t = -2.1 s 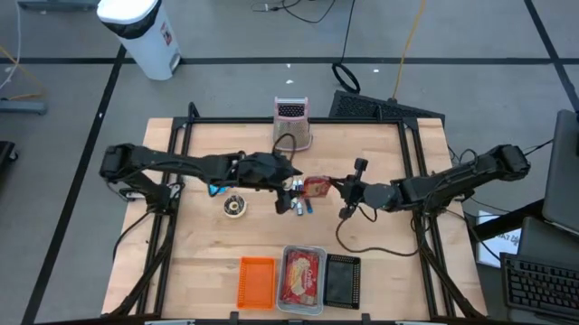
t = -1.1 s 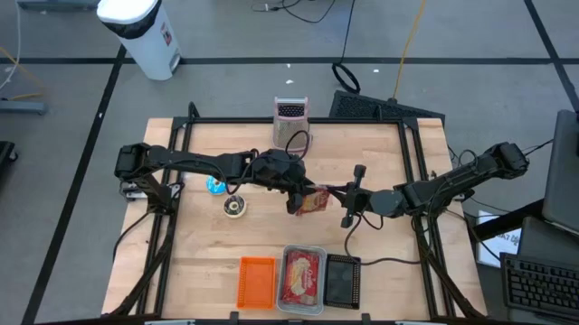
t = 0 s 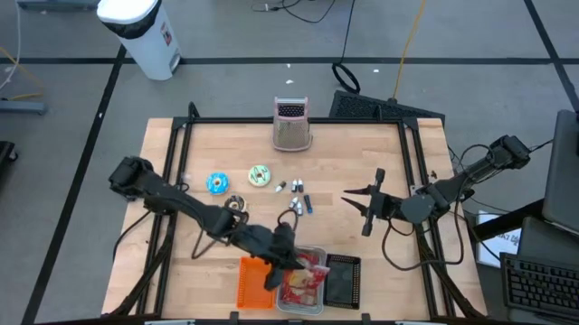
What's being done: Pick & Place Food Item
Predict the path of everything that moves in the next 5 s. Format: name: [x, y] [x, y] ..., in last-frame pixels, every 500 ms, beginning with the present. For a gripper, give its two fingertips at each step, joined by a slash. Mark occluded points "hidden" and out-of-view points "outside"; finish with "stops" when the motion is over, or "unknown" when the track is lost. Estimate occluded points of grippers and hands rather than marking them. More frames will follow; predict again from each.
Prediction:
blue frosted donut: [217, 183] [217, 183] [217, 183] [217, 183] [217, 183] [217, 183] hidden [217, 183] [216, 183] [217, 191] [231, 237]
robot's left gripper: [306, 266]/[306, 266] [309, 272]/[309, 272] [307, 266]/[307, 266] [304, 251]/[308, 259] [300, 227]/[306, 241] [220, 170]/[234, 180] [209, 180]/[221, 184] [208, 179]/[220, 183] [207, 180]/[218, 183] [210, 179]/[211, 180] [229, 197]/[229, 197]

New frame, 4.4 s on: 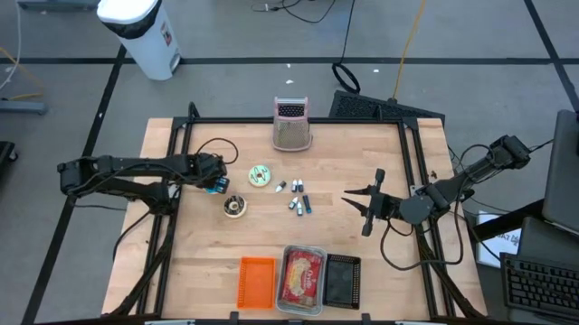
blue frosted donut: [214, 182] [228, 228] [242, 273] [252, 300] [255, 297] [258, 297] [260, 299] [259, 302] stops
robot's left gripper: [209, 180]/[212, 180] [225, 188]/[226, 188] [245, 257]/[245, 257] [254, 293]/[254, 293] [254, 290]/[254, 291] [258, 289]/[258, 290] [259, 294]/[259, 294] [258, 289]/[258, 297] [259, 281]/[258, 293] [243, 223]/[246, 236] [229, 203]/[235, 213]

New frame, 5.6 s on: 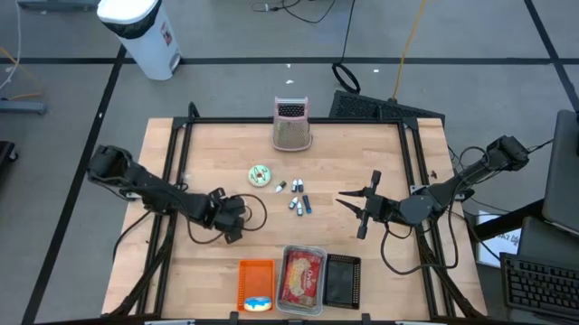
chocolate frosted donut: hidden hidden hidden [252, 268] [256, 281] [258, 288] [258, 289] stops
robot's left gripper: [235, 209]/[239, 220] [235, 210]/[238, 217] [239, 228]/[240, 230] [247, 264]/[247, 265] [251, 289]/[251, 290] [253, 294]/[253, 295] [254, 293]/[254, 295] [254, 293]/[253, 297] [257, 285]/[256, 298] [259, 269]/[257, 283] [256, 193]/[260, 208]

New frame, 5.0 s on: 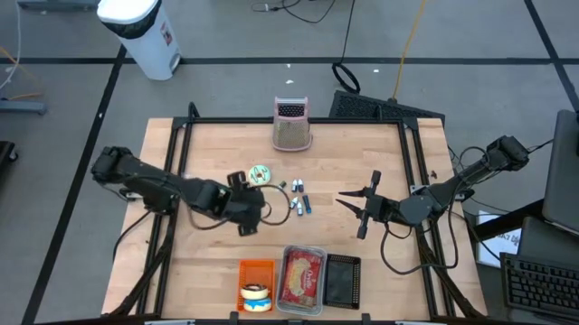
pale green frosted donut: [260, 175] hidden hidden hidden hidden [258, 209] [252, 238] [253, 269] [255, 277] stops
robot's left gripper: [256, 193]/[260, 208] [262, 180]/[263, 194] [255, 175]/[256, 188] [257, 178]/[258, 190] [257, 182]/[257, 185] [258, 204]/[258, 205] [243, 242]/[243, 242] [250, 278]/[250, 279] [250, 282]/[250, 282] [249, 283]/[249, 285] [251, 277]/[250, 287]

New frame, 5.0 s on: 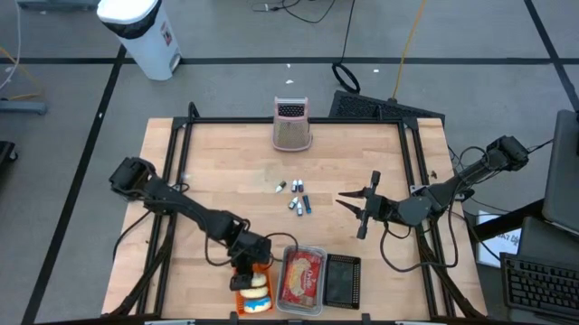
dark tube with blue cap: [308, 204] [308, 204] [308, 204] hidden hidden hidden hidden hidden [336, 256] [338, 269] [339, 284]
robot's left gripper: [251, 277]/[250, 287] [261, 258]/[258, 271] [259, 220]/[254, 234] [261, 189]/[261, 202] [265, 188]/[265, 200] [268, 189]/[268, 201] [270, 194]/[269, 206] [274, 191]/[274, 203] [277, 189]/[278, 200] stops
robot's right gripper: [337, 199]/[338, 194] [337, 199]/[338, 194] [325, 194]/[327, 189] [300, 203]/[305, 191] [302, 210]/[308, 201] [305, 205]/[310, 198] [313, 201]/[316, 197] [315, 200]/[315, 197] [337, 235]/[336, 232] [346, 269]/[346, 266] [344, 281]/[343, 275]

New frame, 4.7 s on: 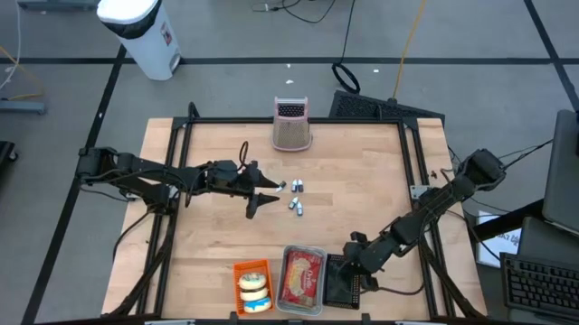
dark tube with blue cap: [339, 277] [339, 289] [340, 292] stops
small bottle with white cap: [300, 185] [300, 185] [300, 185] [300, 185] [300, 185] [300, 185] [300, 190] [314, 218] [334, 265] [341, 276] [343, 283]
robot's left gripper: [280, 187]/[280, 198] [280, 187]/[280, 198] [279, 187]/[279, 198] [273, 180]/[273, 192] [262, 172]/[264, 184] stops
robot's right gripper: [347, 274]/[347, 271] [343, 283]/[341, 274] [319, 241]/[320, 230] [300, 191]/[304, 183] [298, 187]/[303, 179] [300, 190]/[304, 183] [301, 184]/[302, 181] [317, 221]/[317, 218] [343, 270]/[342, 267] [345, 280]/[343, 271] [325, 252]/[324, 240]

